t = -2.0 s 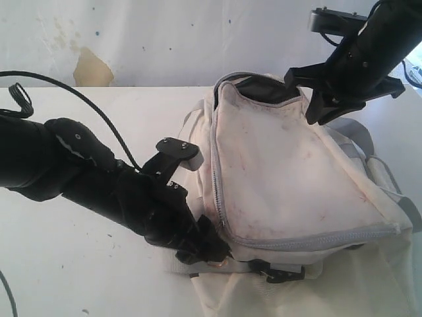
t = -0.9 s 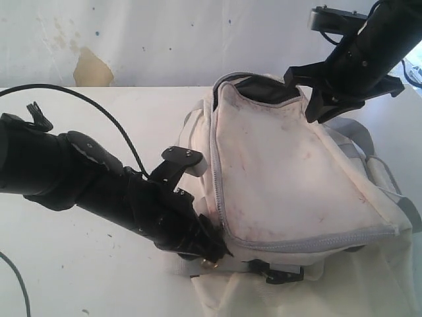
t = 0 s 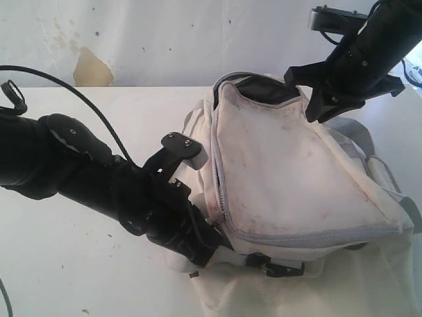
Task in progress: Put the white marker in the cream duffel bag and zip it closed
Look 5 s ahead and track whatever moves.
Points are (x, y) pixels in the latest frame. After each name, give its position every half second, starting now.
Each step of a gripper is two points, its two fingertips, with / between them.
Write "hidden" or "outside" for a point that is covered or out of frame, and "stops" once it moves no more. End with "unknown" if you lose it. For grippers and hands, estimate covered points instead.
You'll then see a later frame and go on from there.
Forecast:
robot's left gripper: (220, 243)/(222, 245) (217, 245)/(228, 256) (219, 263)/(230, 272) (206, 261)/(208, 263) (220, 192)/(222, 193) (221, 182)/(223, 184) (224, 183)/(226, 184) (228, 188)/(230, 188) (230, 185)/(233, 186) (225, 180)/(228, 181) (218, 145)/(220, 147)
robot's right gripper: (306, 119)/(315, 120) (306, 116)/(314, 117) (306, 114)/(314, 115) (306, 115)/(314, 116) (276, 137)/(282, 136) (267, 222)/(286, 196) (249, 233)/(265, 199) (248, 239)/(264, 205) (252, 241)/(265, 213) (259, 239)/(260, 235) (259, 234)/(260, 231)

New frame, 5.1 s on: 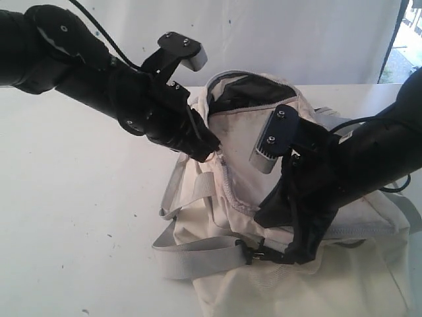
cream duffel bag: (289, 203) (285, 204) (280, 205) (254, 206) (233, 207) (232, 210) (232, 211) stops
robot's left gripper: (213, 141)/(215, 143) (194, 115)/(197, 118) (162, 88)/(164, 90) (91, 102)/(94, 102) (67, 141)/(70, 141) (98, 119)/(99, 120) (112, 116)/(114, 117) (103, 116)/(105, 116) stops
robot's right gripper: (258, 233)/(260, 229) (260, 232)/(261, 228) (279, 238)/(281, 234) (314, 197)/(315, 194) (312, 189)/(317, 183) (274, 180)/(308, 159) (200, 162)/(237, 144) (164, 192)/(199, 164) (140, 194)/(172, 156) (120, 199)/(145, 167) (134, 187)/(136, 184)

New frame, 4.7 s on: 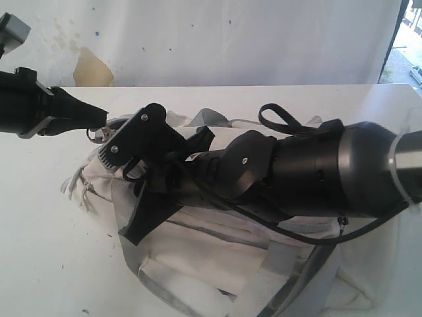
cream duffel bag: (231, 212) (227, 213) (223, 214) (204, 208) (199, 207) stops
robot's left gripper: (106, 119)/(108, 119) (97, 118)/(99, 118) (86, 93)/(88, 94) (88, 79)/(90, 80) (99, 78)/(101, 79) (60, 84)/(83, 86) (11, 137)/(35, 136) outside outside outside outside
robot's right gripper: (126, 197)/(142, 177) (133, 187)/(135, 185) (134, 211)/(135, 208) (133, 237)/(134, 233) (135, 218)/(137, 215) (96, 207)/(139, 192) (236, 175)/(239, 174) (368, 156)/(368, 156) (410, 195)/(410, 195) outside outside

